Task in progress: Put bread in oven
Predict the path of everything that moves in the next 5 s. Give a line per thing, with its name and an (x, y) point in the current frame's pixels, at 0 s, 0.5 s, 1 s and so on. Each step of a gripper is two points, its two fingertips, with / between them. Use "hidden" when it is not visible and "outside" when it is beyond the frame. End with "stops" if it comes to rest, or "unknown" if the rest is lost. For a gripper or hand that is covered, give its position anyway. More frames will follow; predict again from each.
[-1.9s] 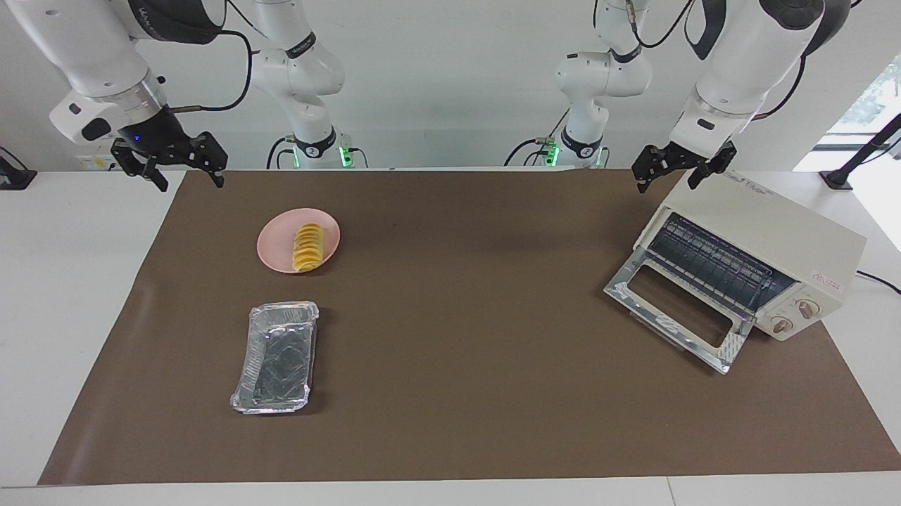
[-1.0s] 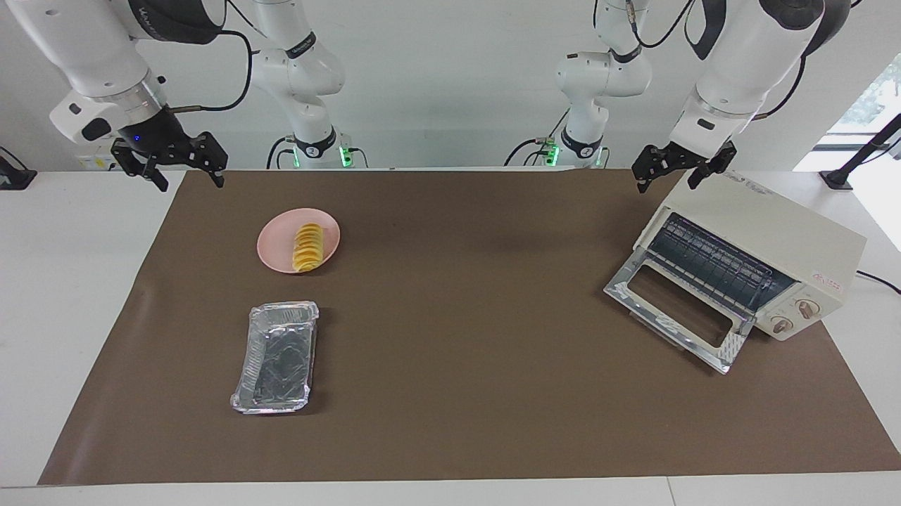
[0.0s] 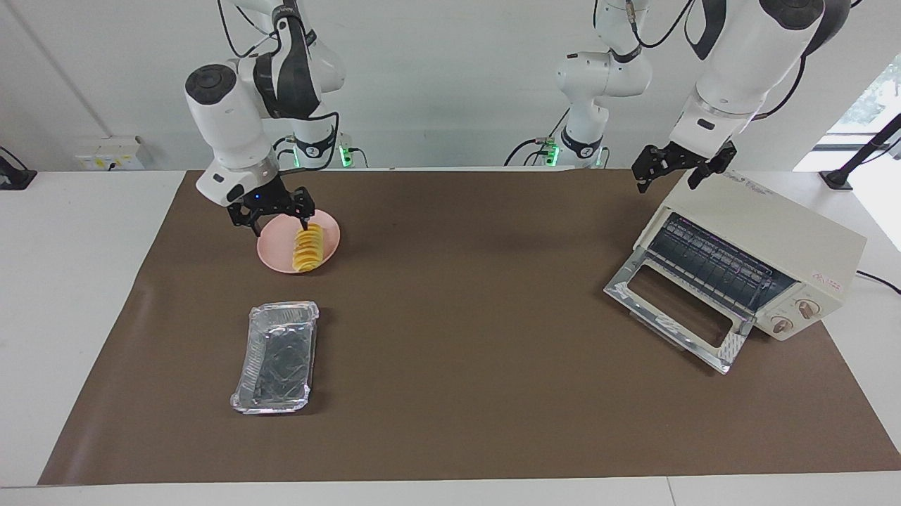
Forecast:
yellow ridged bread: (308, 247) (308, 247) (308, 247) (308, 247) (306, 248) (302, 247) (295, 257) (288, 293) (282, 333) (272, 342) (276, 352)
robot's right gripper: (268, 244)/(309, 238) (281, 254)/(318, 248) (283, 255)/(320, 247) (285, 257)/(320, 249) (300, 257)/(309, 255) (300, 255)/(305, 254) (289, 255)/(294, 253) (284, 299)/(289, 298) (275, 342)/(280, 340) (267, 353)/(273, 352) (272, 360)/(277, 359)

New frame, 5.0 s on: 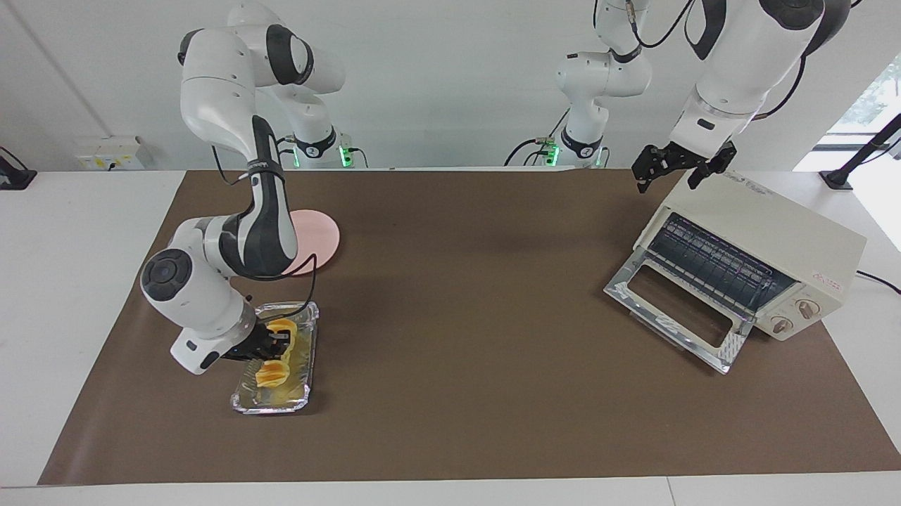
yellow ridged bread: (276, 353) (273, 360) (275, 358) (275, 358) (274, 357) (274, 358) (281, 348) (334, 321) (427, 288) (478, 297) (480, 302)
aluminium foil tray: (276, 357) (276, 357) (276, 357) (276, 357) (273, 356) (274, 355) (285, 344) (342, 318) (437, 287) (490, 296) (492, 299)
robot's right gripper: (272, 360)/(277, 359) (255, 361)/(289, 354) (223, 355)/(269, 347) (217, 367)/(261, 358) (235, 366)/(255, 362) (247, 364)/(247, 363) (248, 354)/(248, 354) (306, 318)/(307, 318) (429, 284)/(429, 284) (463, 298)/(464, 298) (460, 302)/(461, 302)

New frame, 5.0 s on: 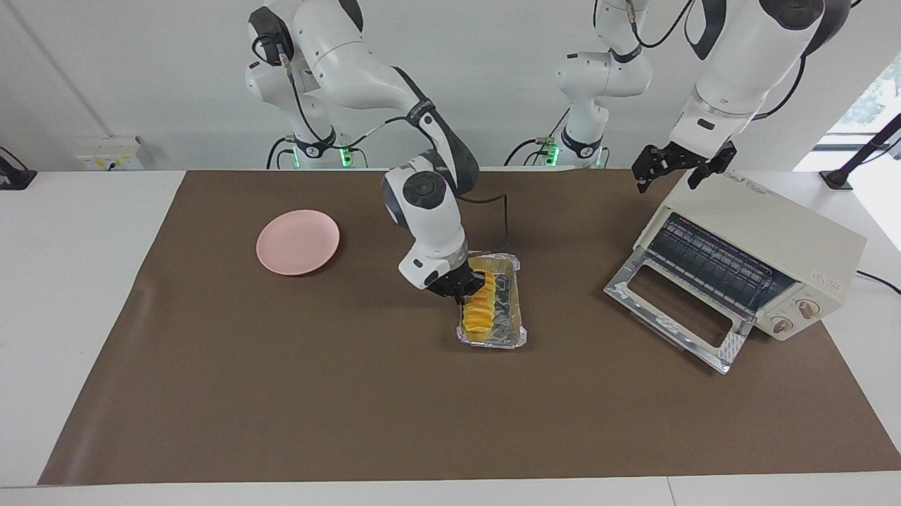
robot's left gripper: (644, 189)/(690, 185) (644, 189)/(690, 185) (644, 189)/(690, 185) (644, 189)/(690, 185) (644, 189)/(690, 185) (644, 189)/(690, 185) (644, 189)/(690, 185) (644, 189)/(690, 185) (644, 189)/(690, 185) (642, 187)/(689, 182) (571, 176)/(619, 179)
robot's right gripper: (460, 302)/(461, 302) (450, 300)/(474, 298) (371, 286)/(415, 286) (243, 267)/(291, 260) (205, 223)/(255, 215) (192, 200)/(243, 194) (174, 195)/(227, 191) stops

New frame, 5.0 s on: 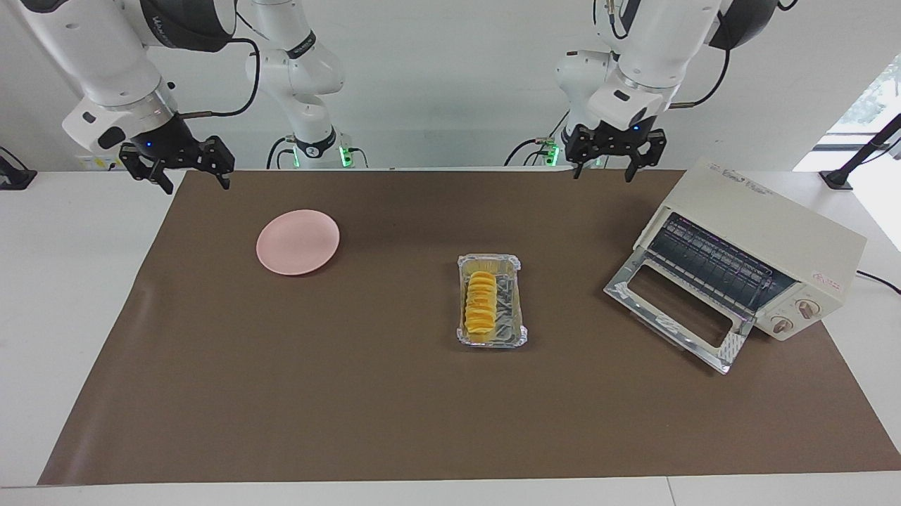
yellow ridged bread: (481, 304) (481, 304) (481, 304) (481, 304) (481, 304) (480, 304) (500, 306) (602, 295) (659, 289) (701, 281) (703, 274)
aluminium foil tray: (491, 301) (491, 301) (491, 301) (491, 301) (491, 301) (490, 301) (511, 306) (615, 296) (671, 287) (710, 277) (711, 271)
robot's left gripper: (566, 176)/(614, 180) (466, 250)/(511, 253) (432, 289)/(473, 291) (439, 293)/(468, 294) (454, 290)/(466, 290) (456, 295)/(459, 295) (483, 298)/(483, 298) (573, 290)/(573, 290) (650, 289)/(651, 289) (683, 284)/(683, 284) (685, 276)/(685, 276)

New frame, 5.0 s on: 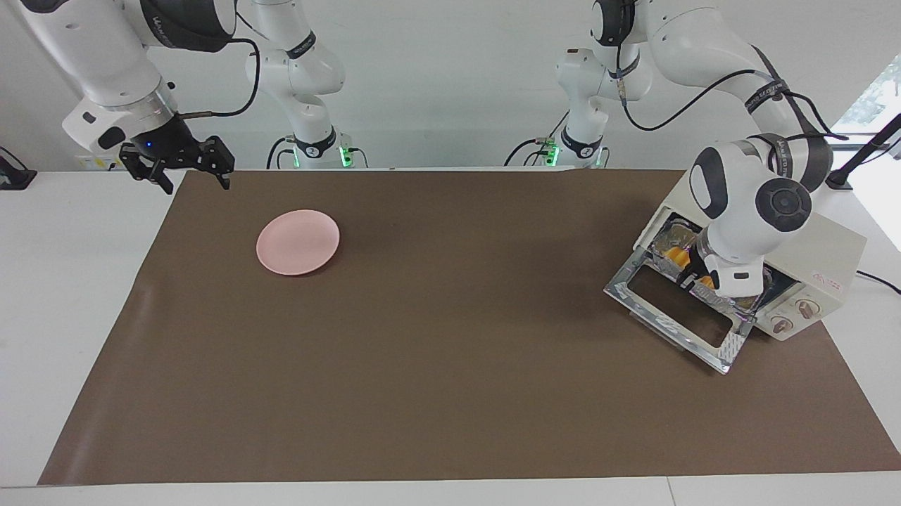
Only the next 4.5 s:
robot's left gripper: (685, 277)/(685, 276) (690, 273)/(690, 272) (691, 271)/(692, 270) (691, 277)/(700, 266) (697, 302)/(722, 273) (699, 280)/(737, 262) (705, 187)/(752, 186) (698, 162)/(747, 167) (692, 163)/(741, 167) (675, 173)/(724, 177)

